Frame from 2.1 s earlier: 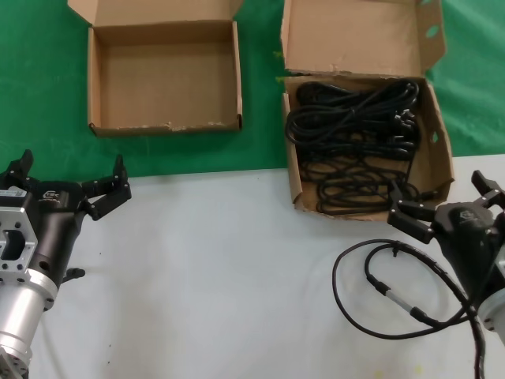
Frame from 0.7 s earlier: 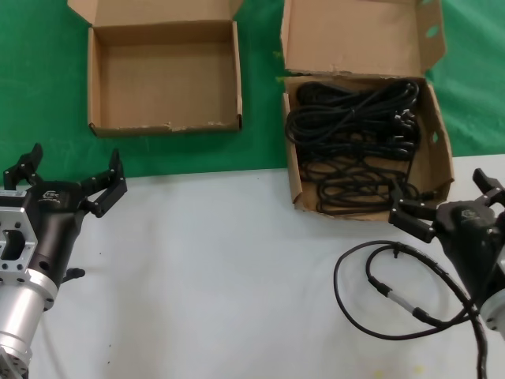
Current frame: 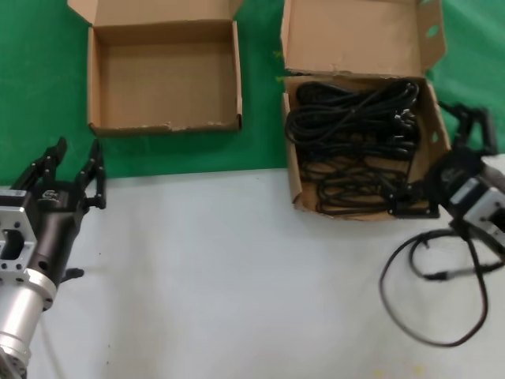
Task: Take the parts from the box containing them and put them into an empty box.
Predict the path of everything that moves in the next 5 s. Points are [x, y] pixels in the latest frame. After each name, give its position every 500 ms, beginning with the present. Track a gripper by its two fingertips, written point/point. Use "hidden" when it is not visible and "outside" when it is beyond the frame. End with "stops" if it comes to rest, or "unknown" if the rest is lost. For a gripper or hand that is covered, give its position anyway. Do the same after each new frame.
bundled black power cord: [353, 115] [353, 115] [353, 115] [353, 115] [353, 114] [358, 107] [334, 65] [279, 22] [200, 53] [182, 69] [168, 80]
robot's left gripper: [61, 141]/[98, 143] [74, 139]/[87, 140] stops
robot's right gripper: [380, 173]/[440, 101] [363, 155]/[375, 75] [337, 147]/[335, 74] [324, 144]/[317, 93] [315, 143]/[311, 120] [316, 131]/[314, 122] [321, 80]/[320, 73] [226, 47]/[224, 39] [159, 78]/[156, 71] [150, 78]/[147, 70] [169, 43]/[164, 14]

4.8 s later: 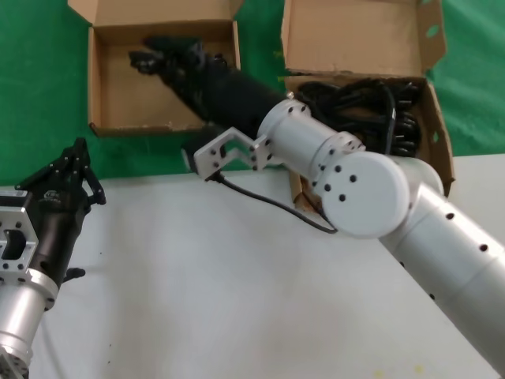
bundled black power cord: [175, 68] [158, 98] stops
robot's left gripper: [78, 139]/[83, 139] [78, 139]/[83, 139] [78, 139]/[83, 139] [78, 139]/[83, 139] [77, 140]/[84, 140] [67, 142]/[89, 142] [48, 147]/[102, 149] [33, 152]/[109, 155] [24, 158]/[112, 160] stops
robot's right gripper: [156, 63]/[151, 46] [182, 32]/outside [224, 18]/outside [292, 31]/outside [303, 41]/outside [318, 72]/outside [335, 103]/[418, 42] [354, 131]/[440, 88] [375, 159]/[460, 133] [392, 180]/[475, 167] [393, 180]/[475, 168]

